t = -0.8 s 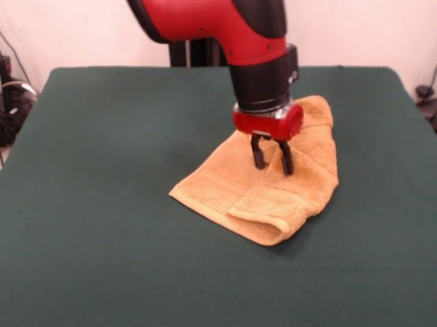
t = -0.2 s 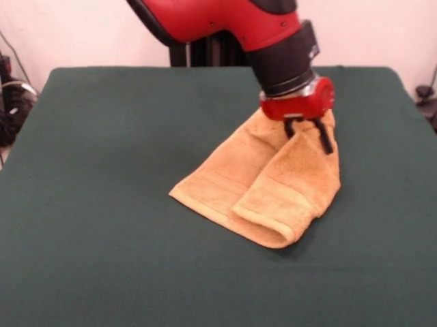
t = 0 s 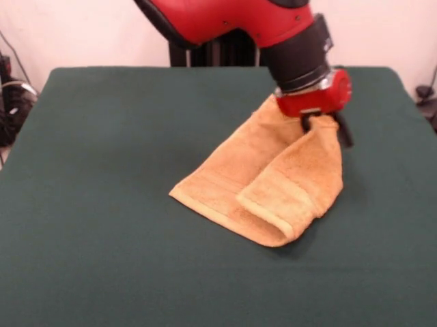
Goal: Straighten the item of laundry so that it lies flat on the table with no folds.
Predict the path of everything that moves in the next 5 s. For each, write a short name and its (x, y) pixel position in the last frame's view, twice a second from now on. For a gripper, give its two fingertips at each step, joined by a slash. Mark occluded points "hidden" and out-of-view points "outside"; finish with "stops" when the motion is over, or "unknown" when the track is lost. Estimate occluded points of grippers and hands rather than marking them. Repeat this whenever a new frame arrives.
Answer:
orange towel: (271, 170) (283, 162) (293, 163) (297, 163) (291, 164) (281, 169) (270, 178) (269, 180) (272, 181) (285, 180) (285, 180)
gripper: (353, 143)/(330, 145) (415, 122)/(389, 129) outside/(432, 127) (436, 151)/(407, 157) (376, 157)/(350, 157) (351, 170)/(326, 167) (335, 176)/(309, 173) (332, 179)/(307, 175) (343, 182)/(318, 178) (396, 175)/(368, 172) (398, 173)/(371, 170)

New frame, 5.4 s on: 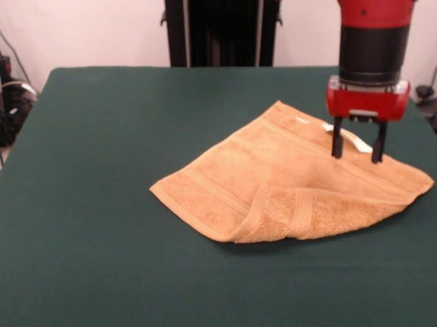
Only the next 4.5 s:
orange towel: (285, 180) (285, 180) (285, 180) (285, 180) (285, 181) (286, 181) (287, 186) (291, 191) (298, 201) (298, 201)
gripper: (374, 161)/(345, 157) (340, 160)/(311, 154) (302, 180)/(278, 173) (297, 187)/(273, 180) (297, 187)/(273, 181) (294, 193)/(269, 186) (255, 215)/(229, 206) (232, 230)/(205, 219) (254, 236)/(225, 226) (280, 227)/(248, 218)

